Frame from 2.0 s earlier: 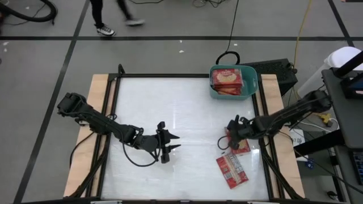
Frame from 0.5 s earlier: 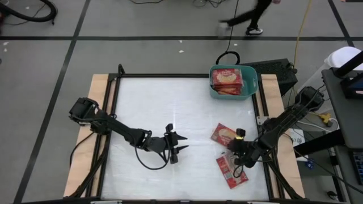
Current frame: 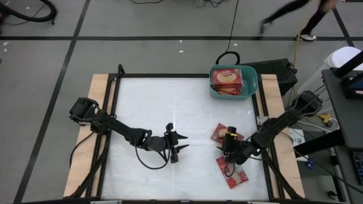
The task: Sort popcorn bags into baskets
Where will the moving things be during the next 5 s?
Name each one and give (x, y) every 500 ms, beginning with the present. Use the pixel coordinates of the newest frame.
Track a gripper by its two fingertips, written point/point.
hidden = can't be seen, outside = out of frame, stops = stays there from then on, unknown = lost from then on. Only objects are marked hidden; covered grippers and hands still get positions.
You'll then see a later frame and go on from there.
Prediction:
red popcorn bag: (227, 137) (226, 137) (221, 137) (215, 137) (215, 137) (215, 137) (214, 138) (206, 135) (197, 134) (195, 130) (193, 125)
red popcorn bag with barcode: (232, 170) (232, 171) (235, 172) (237, 173) stops
robot's left gripper: (188, 138)/(189, 145) (188, 138)/(189, 145) (188, 138)/(189, 145) (191, 138)/(192, 145) (205, 139)/(206, 145) (202, 134)/(204, 140) (201, 135)/(203, 141) (192, 119)/(194, 126) (190, 119)/(191, 126) (194, 116)/(195, 128) (196, 122)/(196, 123)
robot's right gripper: (216, 147)/(217, 139) (215, 140)/(215, 137) (211, 150)/(211, 150) (220, 157)/(219, 153) (232, 146)/(233, 141) (230, 140)/(230, 135) (227, 139)/(227, 138) (220, 133)/(220, 133) (211, 132)/(211, 132) (209, 130)/(209, 130) (209, 128)/(209, 128)

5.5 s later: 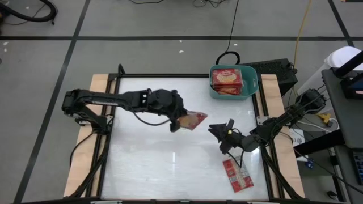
red popcorn bag: (191, 120) (180, 116) (184, 123) (189, 126) (190, 128) (191, 131) (197, 134) (212, 135) (215, 138) (212, 139) (212, 137)
robot's left gripper: (190, 113)/(190, 113) (172, 109)/(172, 110) (177, 118)/(177, 118) (182, 125)/(182, 125) (182, 124)/(182, 124) (184, 128)/(184, 128) (184, 131)/(184, 135) (187, 128)/(188, 136) (198, 129)/(200, 138) (201, 132)/(202, 140) (202, 135)/(202, 135)
robot's right gripper: (209, 128)/(210, 125) (207, 132)/(210, 126) (206, 132)/(208, 126) (206, 135)/(207, 128) (201, 136)/(202, 130) (199, 135)/(200, 135) (208, 138)/(208, 138) (228, 137)/(228, 137) (228, 139)/(228, 139) (225, 139)/(225, 139) (223, 137)/(223, 136)

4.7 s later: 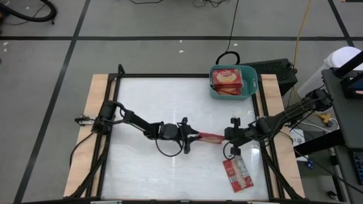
red popcorn bag: (212, 138) (212, 135) (212, 136) (212, 136) (217, 130) (225, 100) (227, 80) (227, 74) (227, 75) (227, 77) (228, 80)
robot's left gripper: (202, 134)/(202, 138) (201, 133)/(201, 134) (202, 136)/(202, 137) (202, 136)/(202, 137) (199, 126)/(202, 134) (196, 121)/(200, 130) (196, 126)/(199, 133) stops
robot's right gripper: (223, 139)/(223, 139) (224, 137)/(224, 133) (219, 141)/(219, 135) (219, 138)/(219, 137) (226, 130)/(226, 129) (237, 96)/(237, 96) (236, 77)/(236, 77) (234, 74)/(234, 74) (233, 73)/(234, 72) (234, 72)/(237, 69) (234, 67)/(239, 62)

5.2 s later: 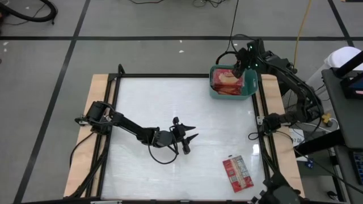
robot's left gripper: (196, 128)/(198, 134) (197, 130)/(199, 136) (197, 124)/(199, 130) (198, 115)/(200, 121) (198, 114)/(200, 119) (198, 121)/(199, 126) (197, 132)/(198, 137) (195, 139)/(196, 144) (194, 145)/(195, 150) stops
robot's right gripper: (233, 65)/(238, 59) (228, 88)/(230, 85) (231, 91)/(232, 91) (233, 83)/(233, 83) (230, 91)/(230, 90) (226, 112)/(226, 112) (225, 131)/(225, 131) (230, 143)/(230, 143) (235, 149)/(235, 149) (237, 161)/(237, 154) (235, 167)/(234, 159)

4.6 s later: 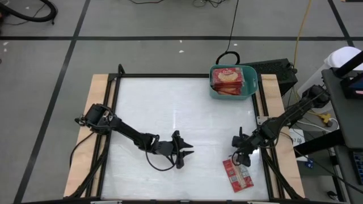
red popcorn bag with barcode: (238, 174) (238, 174) (238, 174) (237, 174) (235, 172) (230, 167) (226, 163) (223, 162) (221, 161) (219, 160) (218, 159)
robot's left gripper: (193, 147)/(194, 152) (193, 147)/(194, 152) (193, 146)/(194, 151) (193, 144)/(194, 149) (193, 144)/(194, 149) (193, 143)/(194, 148) (193, 144)/(194, 148) (196, 141)/(196, 148) (200, 136)/(201, 147) (205, 143)/(202, 150) (210, 152)/(207, 155)
robot's right gripper: (236, 161)/(237, 154) (235, 169)/(233, 161) (234, 172)/(231, 163) (233, 168)/(231, 165) (228, 165)/(228, 165) (224, 161)/(224, 161) (222, 156)/(222, 156) (220, 157)/(220, 157) (219, 157)/(219, 157) (219, 158)/(219, 158) (217, 154)/(217, 154)

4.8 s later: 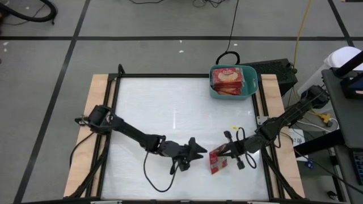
red popcorn bag with barcode: (218, 159) (218, 159) (218, 158) (218, 156) (216, 157) (215, 157) (215, 156) (215, 155) (214, 152) stops
robot's left gripper: (207, 151)/(203, 156) (212, 153)/(208, 155) (211, 156)/(209, 156) (209, 155)/(209, 155) (206, 154)/(206, 154) (203, 161)/(203, 162) (210, 158)/(209, 160) (209, 146)/(208, 148) (207, 144)/(207, 146) (209, 142)/(209, 145) (206, 148)/(205, 151)
robot's right gripper: (218, 156)/(218, 156) (217, 155)/(217, 155) (216, 153)/(216, 153) (215, 151)/(214, 149) (220, 151)/(219, 145) (227, 168)/(225, 162) (230, 169)/(228, 163) (230, 167)/(226, 159) (222, 157)/(220, 152) (222, 156)/(222, 155) (221, 156)/(221, 156)

